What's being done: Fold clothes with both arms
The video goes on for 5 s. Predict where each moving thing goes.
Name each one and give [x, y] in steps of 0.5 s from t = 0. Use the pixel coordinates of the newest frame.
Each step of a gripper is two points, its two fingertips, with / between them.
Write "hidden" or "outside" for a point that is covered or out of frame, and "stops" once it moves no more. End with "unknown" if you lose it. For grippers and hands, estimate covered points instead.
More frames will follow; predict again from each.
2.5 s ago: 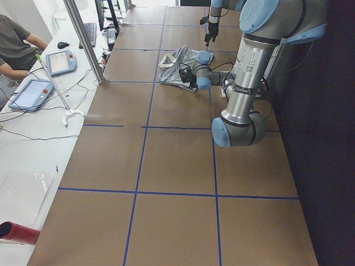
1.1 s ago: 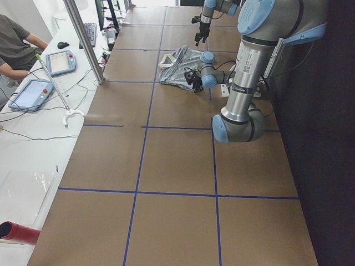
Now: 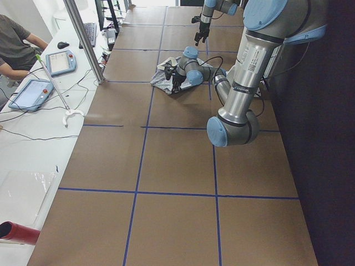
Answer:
striped shirt: [180, 75] [169, 83] [158, 91] stops
robot's left gripper: [173, 92]/[173, 92] [138, 101]/[138, 100] [123, 103]/[123, 102] [140, 103]/[141, 99] [147, 103]/[148, 98] [148, 103]/[148, 98] [149, 103]/[149, 98] [150, 102]/[150, 97] stops
robot's right gripper: [197, 47]/[203, 44] [196, 47]/[202, 44] [192, 49]/[198, 47] [184, 63]/[189, 60] [185, 77]/[184, 70] [185, 84]/[182, 76] [188, 84]/[185, 75] [189, 74]/[185, 65] [188, 66]/[183, 57] [182, 77]/[178, 68] [184, 82]/[180, 73]

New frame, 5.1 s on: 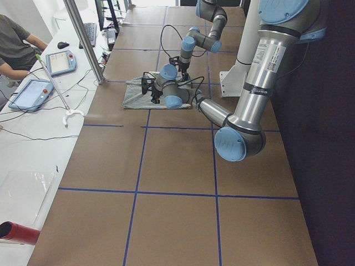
robot's right gripper: [184, 82]/[180, 73] [184, 82]/[180, 73] [181, 80]/[178, 71] [180, 71]/[177, 62] [178, 71]/[175, 62] [176, 79]/[174, 72] [176, 83]/[174, 77] [176, 83]/[174, 78] [175, 81]/[175, 81] [174, 77]/[174, 77] [179, 76]/[178, 74]

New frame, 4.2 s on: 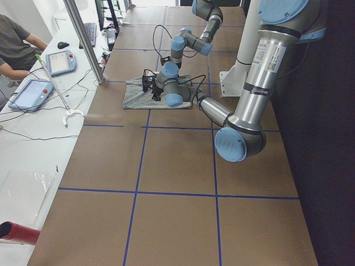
robot's right gripper: [175, 80]/[175, 80] [177, 75]/[177, 75] [179, 76]/[177, 72] [168, 76]/[166, 67] [157, 79]/[156, 70] [151, 74]/[150, 66] [150, 72]/[150, 64] [168, 73]/[172, 67] [183, 76]/[187, 74] [184, 78]/[189, 76] [184, 80]/[190, 77]

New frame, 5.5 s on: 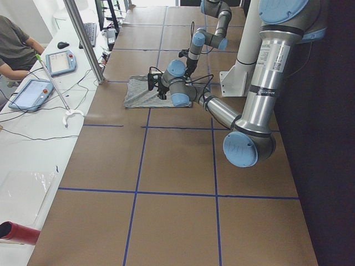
striped shirt: [159, 91] [159, 91] [159, 91] [161, 89] [163, 89] [163, 89] [163, 89] [163, 89] [163, 88] [170, 86] [176, 83]
robot's left gripper: [159, 97]/[158, 92] [159, 97]/[159, 92] [159, 97]/[159, 92] [165, 93]/[163, 88] [185, 94]/[183, 89] [194, 101]/[191, 96] [196, 104]/[193, 99] [197, 104]/[194, 100] [196, 103]/[195, 101] [196, 97]/[196, 97] [201, 89]/[201, 89]
robot's right gripper: [186, 80]/[189, 79] [188, 80]/[189, 79] [188, 79]/[189, 79] [189, 76]/[189, 76] [191, 75]/[191, 75] [191, 75]/[191, 75] [191, 75]/[191, 75] [191, 75]/[191, 75] [191, 75]/[191, 75] [191, 74]/[191, 74] [204, 65]/[204, 65]

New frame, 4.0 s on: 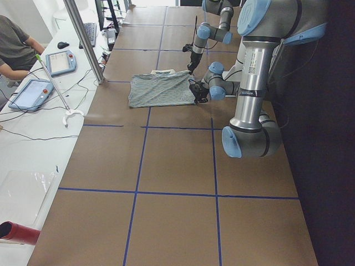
striped shirt: [163, 89] [169, 86] [176, 83] [178, 81] [176, 80] [174, 80] [171, 80] stops
robot's left gripper: [196, 103]/[195, 101] [196, 97]/[196, 97] [201, 90]/[201, 89] [203, 81]/[203, 81] [191, 73]/[191, 73] [177, 76]/[177, 75] [159, 86]/[159, 86] [150, 87]/[148, 82] [158, 83]/[157, 82] [163, 83]/[163, 83] [161, 83]/[161, 83]
robot's right gripper: [191, 75]/[191, 75] [191, 74]/[191, 74] [202, 66]/[203, 66] [209, 57]/[210, 57] [193, 54]/[193, 54] [176, 57]/[176, 57] [161, 65]/[162, 65] [146, 60]/[151, 57] [150, 53]/[156, 49] [152, 50]/[158, 46] [153, 49]/[159, 45]

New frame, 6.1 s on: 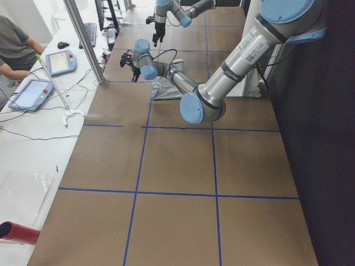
robot's left gripper: [136, 82]/[136, 82] [136, 100]/[136, 100] [129, 137]/[129, 137] [132, 166]/[133, 165] [155, 194]/[158, 176] [164, 203]/[166, 182] [163, 197]/[165, 176] [161, 194]/[164, 174] [165, 195]/[168, 174] [169, 190]/[172, 171] [170, 190]/[172, 171]
robot's right gripper: [156, 48]/[161, 44] [160, 36]/[162, 31] [168, 13]/[169, 9] [179, 3]/outside [183, 1]/outside [184, 4]/outside [183, 6]/[181, 1] stops

